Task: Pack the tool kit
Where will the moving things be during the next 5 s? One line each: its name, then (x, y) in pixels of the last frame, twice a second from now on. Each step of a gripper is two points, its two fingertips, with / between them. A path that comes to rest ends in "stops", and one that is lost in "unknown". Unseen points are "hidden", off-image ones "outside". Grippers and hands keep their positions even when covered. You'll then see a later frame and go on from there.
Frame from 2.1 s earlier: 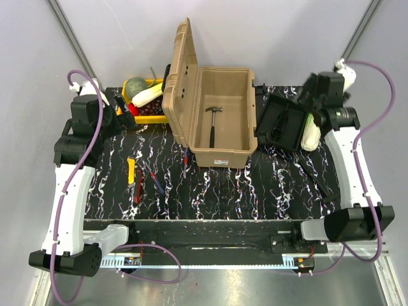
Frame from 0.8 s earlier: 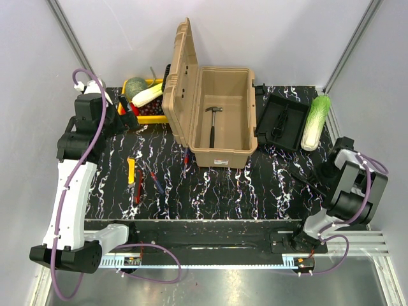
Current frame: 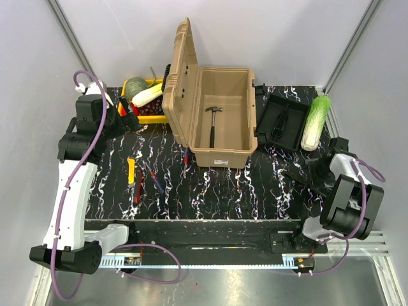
black mallet: (308, 185) (308, 185) (313, 177) (322, 150) (268, 98) (233, 102) (232, 123) (234, 126) stops
robot's right gripper: (304, 170)/(306, 185) (306, 176)/(305, 187) (306, 184)/(306, 184) (327, 150)/(327, 150) (270, 85)/(271, 85) (226, 111)/(226, 111) (233, 123)/(233, 123) (229, 121)/(237, 119) (230, 82)/(253, 83) (283, 105)/(302, 113) (277, 123)/(288, 127)

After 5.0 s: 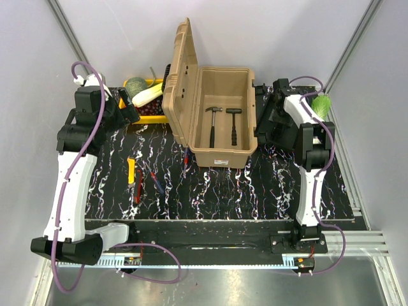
black tool tray: (282, 122) (284, 122) (288, 116) (287, 95) (245, 82) (229, 104) (225, 110) (222, 115) stops
robot's left gripper: (112, 121)/(136, 112) (112, 121)/(136, 112) (110, 121)/(135, 112) (109, 120)/(133, 112) (110, 124)/(135, 115) (110, 127)/(134, 118) (110, 128)/(135, 120) (110, 129)/(134, 120) (110, 130)/(134, 122) (111, 133)/(135, 124) (120, 153)/(142, 143)
robot's right gripper: (277, 124)/(288, 127) (282, 122)/(284, 123) (286, 113)/(290, 115) (306, 91)/(311, 93) (248, 77)/(254, 78) (227, 107)/(232, 108) (221, 116)/(227, 116) (221, 117)/(226, 117) (221, 117)/(227, 117) (218, 117)/(232, 117) (219, 102)/(238, 102)

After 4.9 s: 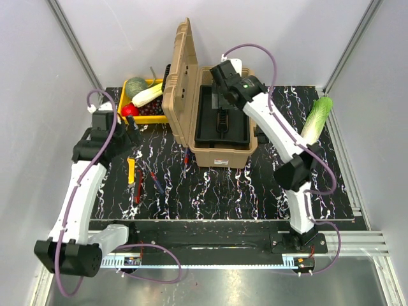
red utility knife: (138, 186) (138, 186) (137, 187) (140, 187) (145, 185) (143, 173) (142, 130) (175, 110) (195, 100) (212, 94) (229, 89)
robot's left gripper: (119, 148)/(141, 139) (132, 185)/(146, 178) (130, 186)/(141, 181) (139, 187)/(150, 182) (147, 190)/(153, 187) (142, 174)/(149, 170) (139, 126)/(144, 122) (183, 110)/(187, 109) (193, 105)/(195, 107) (178, 103)/(193, 107) (129, 108)/(155, 105)
robot's right gripper: (218, 104)/(236, 104) (230, 107)/(250, 109) (238, 107)/(257, 110) (239, 116)/(258, 120) (238, 123)/(256, 127) (236, 128)/(254, 130) (211, 141)/(223, 130) (188, 140)/(195, 126) (187, 132)/(189, 121) (186, 121)/(191, 118) (222, 104)/(232, 106)

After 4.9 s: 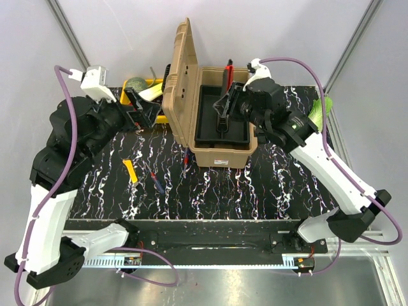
red utility knife: (227, 88) (240, 101) (235, 118) (234, 121) stops
yellow utility knife: (131, 172) (131, 172) (131, 172) (131, 172) (131, 172) (131, 172) (129, 167) (126, 162) (127, 125) (168, 114) (206, 120)
robot's left gripper: (135, 107)/(160, 105) (121, 115)/(148, 109) (123, 117)/(150, 111) (120, 118)/(145, 109) (111, 162)/(129, 147) (123, 174)/(134, 164) (129, 175)/(134, 172) (125, 165)/(128, 163) (117, 116)/(121, 114) (167, 113)/(169, 114) (210, 124)/(211, 125)
robot's right gripper: (215, 104)/(226, 106) (231, 116)/(241, 118) (229, 128)/(238, 130) (225, 124)/(242, 126) (228, 107)/(246, 110) (231, 121)/(248, 124) (232, 120)/(249, 123) (231, 120)/(248, 123) (213, 122)/(225, 121) (210, 113)/(214, 107) (210, 118)/(209, 105)

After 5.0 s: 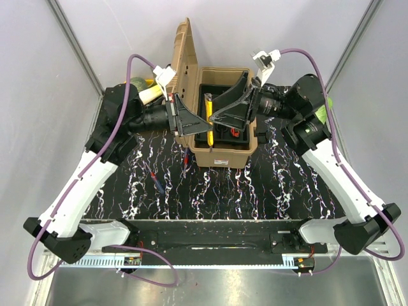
yellow utility knife: (209, 121) (211, 122) (205, 148) (213, 204) (215, 208) (215, 208) (215, 208) (214, 208) (215, 205) (221, 160) (239, 114)
robot's left gripper: (211, 125)/(212, 126) (213, 126)/(214, 127) (196, 123)/(209, 128) (163, 120)/(184, 126) (151, 130)/(176, 134) (137, 137)/(162, 137) (127, 141)/(153, 138) (123, 141)/(149, 137) (121, 141)/(148, 136) (113, 135)/(140, 129) (113, 120)/(142, 113)
robot's right gripper: (209, 118)/(208, 105) (203, 115)/(204, 110) (205, 101)/(206, 101) (216, 107)/(221, 108) (223, 161)/(235, 162) (218, 194)/(231, 197) (214, 198)/(226, 204) (215, 204)/(219, 206) (216, 199)/(221, 200) (220, 154)/(225, 155) (243, 98)/(248, 99)

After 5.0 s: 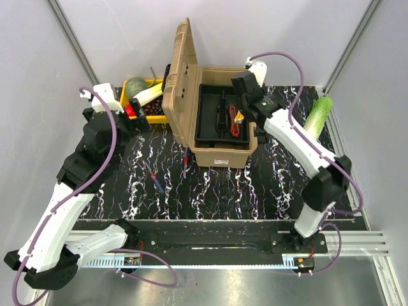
robot's left gripper: (114, 117)/(143, 111) (117, 104)/(145, 98) (114, 104)/(142, 97) (113, 105)/(141, 98) stops
robot's right gripper: (242, 99)/(247, 100) (233, 105)/(243, 104) (223, 103)/(238, 103) (216, 107)/(226, 107) (217, 116)/(224, 117) (218, 115)/(225, 115) (219, 119)/(226, 119) (219, 118)/(226, 118) (219, 111)/(226, 112) (218, 113)/(224, 114) (218, 119)/(225, 120)

